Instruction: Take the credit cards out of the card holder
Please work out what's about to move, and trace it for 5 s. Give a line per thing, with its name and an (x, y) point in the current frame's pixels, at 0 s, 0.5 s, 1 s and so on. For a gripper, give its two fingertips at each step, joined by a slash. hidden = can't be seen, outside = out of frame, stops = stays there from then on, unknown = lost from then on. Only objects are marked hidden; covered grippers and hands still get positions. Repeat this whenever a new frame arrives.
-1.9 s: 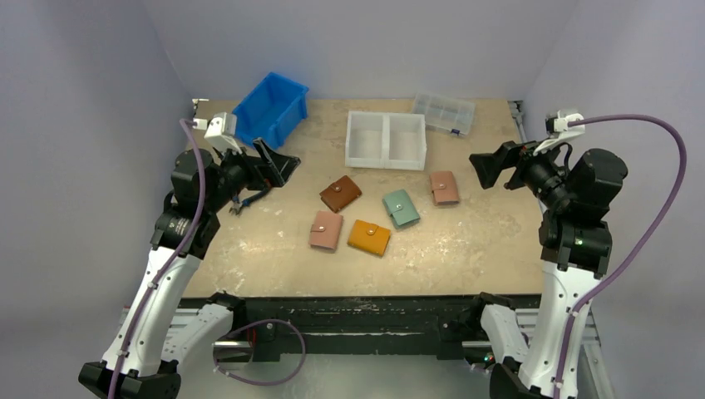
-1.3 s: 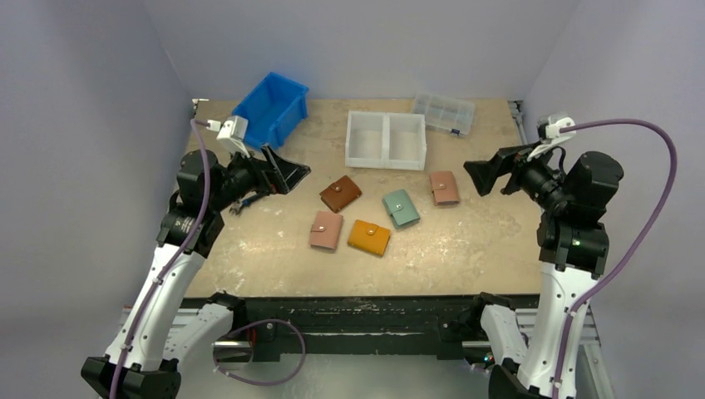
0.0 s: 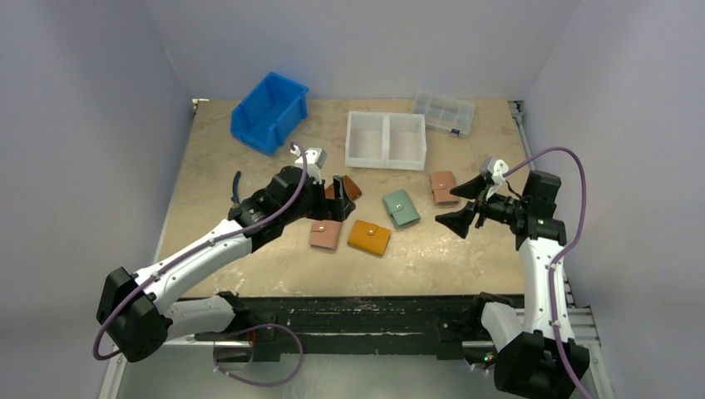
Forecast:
orange card holder: (369, 237) (369, 237) (369, 237) (369, 237) (369, 237) (369, 237) (370, 238) (370, 238) (376, 240) (383, 245) (392, 253)
robot's left gripper: (325, 201)/(354, 205) (339, 201)/(365, 205) (367, 213)/(389, 216) (374, 208)/(393, 206) (363, 212)/(382, 218) (351, 231)/(367, 233) (341, 227)/(358, 229) (351, 231)/(364, 233) (356, 233)/(364, 234) (366, 237)/(367, 237) (381, 244)/(382, 244)
robot's right gripper: (436, 216)/(450, 190) (437, 215)/(451, 190) (437, 214)/(452, 189) (437, 213)/(453, 189) (438, 213)/(454, 189) (438, 213)/(455, 189) (438, 213)/(455, 189) (438, 213)/(455, 189) (438, 213)/(455, 189) (437, 220)/(452, 193) (407, 247)/(409, 219)

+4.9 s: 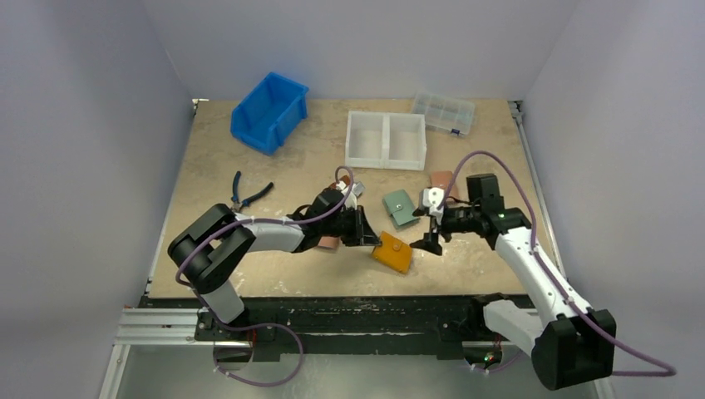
robot's left gripper: (380, 243)/(381, 243) (381, 246)/(382, 245) (382, 246)/(383, 245) (381, 248)/(382, 247) (382, 248)/(382, 247) (383, 247)/(383, 247) (381, 250)/(382, 250) (383, 237)/(384, 237) (361, 221)/(370, 223) (358, 235)/(374, 233) (362, 249)/(378, 242)
robot's right gripper: (410, 244)/(412, 215) (401, 253)/(400, 236) (398, 257)/(397, 244) (396, 255)/(395, 246) (396, 246)/(396, 245) (401, 241)/(401, 240) (413, 229)/(413, 229) (418, 222)/(418, 222) (415, 224)/(415, 224) (404, 228)/(404, 228) (398, 225)/(398, 225)

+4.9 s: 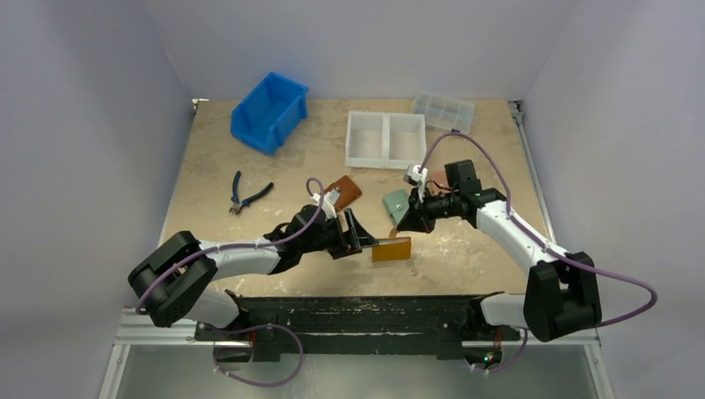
orange card holder: (391, 249) (389, 242) (396, 240) (406, 243) (407, 245) (404, 247) (403, 249) (410, 249) stops
robot's left gripper: (361, 249)/(377, 243) (363, 249)/(381, 241) (357, 252)/(375, 249) (358, 248)/(375, 246) (338, 219)/(360, 219) (329, 227)/(350, 228) (378, 248)/(382, 249) (419, 238)/(422, 238) (426, 242)/(431, 242) (425, 242)/(430, 242) (418, 246)/(424, 246)
robot's right gripper: (398, 226)/(398, 226) (402, 218)/(403, 218) (421, 212)/(421, 212) (442, 226)/(442, 226) (436, 222)/(449, 202) (417, 200)/(426, 184) (405, 234)/(409, 217) (421, 214)/(431, 199) (421, 215)/(432, 199) (431, 230)/(442, 211) (440, 228)/(440, 228)

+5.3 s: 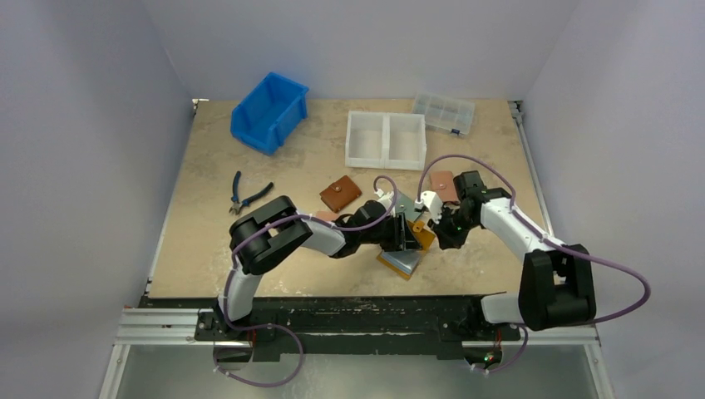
orange card holder: (407, 250) (403, 250) (387, 248) (381, 247) (375, 246) (374, 245) (374, 245) (382, 243) stops
green card holder: (404, 207) (404, 207) (401, 207) (401, 207) (401, 207) (402, 209) (410, 204) (420, 201) (428, 198) stops
robot's left gripper: (414, 248)/(420, 248) (409, 247)/(415, 248) (394, 246)/(402, 249) (382, 246)/(391, 250) (384, 240)/(393, 243) (376, 243)/(385, 245) (379, 240)/(387, 242) (390, 242)/(399, 244) (395, 241)/(405, 242) (385, 238)/(396, 240) (354, 226)/(376, 230)
robot's right gripper: (441, 246)/(441, 246) (428, 230)/(431, 223) (418, 217)/(423, 209) (416, 213)/(422, 203) (404, 209)/(414, 196) (386, 209)/(395, 195) (390, 205)/(400, 191) (414, 201)/(428, 185) (406, 234)/(411, 213) (403, 244)/(404, 233) (400, 239)/(400, 234)

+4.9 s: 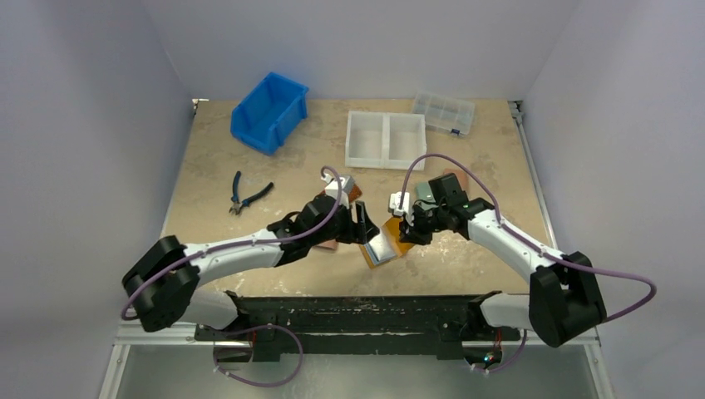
robot's left gripper: (359, 227)/(377, 230) (342, 242)/(365, 242) (349, 248)/(370, 246) (353, 250)/(373, 248) (354, 251)/(373, 250) (357, 253)/(375, 253) (364, 251)/(377, 249) (373, 255)/(384, 251) (376, 252)/(384, 248) (389, 237)/(391, 236) (397, 236)/(402, 235)

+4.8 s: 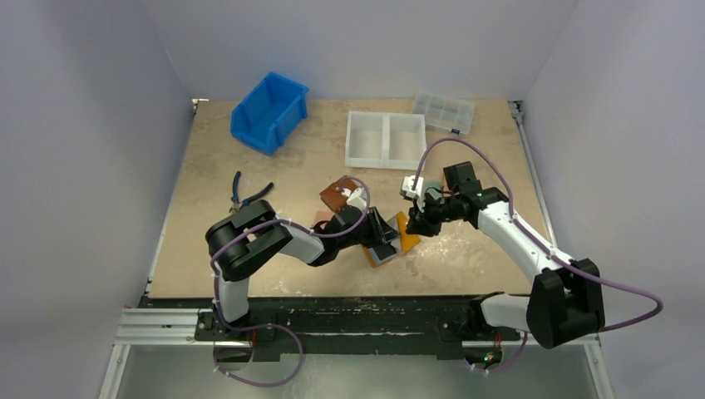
robot's left gripper: (395, 235)/(399, 234) (398, 238)/(408, 235) (400, 236)/(413, 233) (398, 233)/(410, 229) (397, 231)/(408, 227) (394, 226)/(404, 222) (381, 224)/(392, 219) (371, 235)/(381, 230) (372, 242)/(385, 237) stops

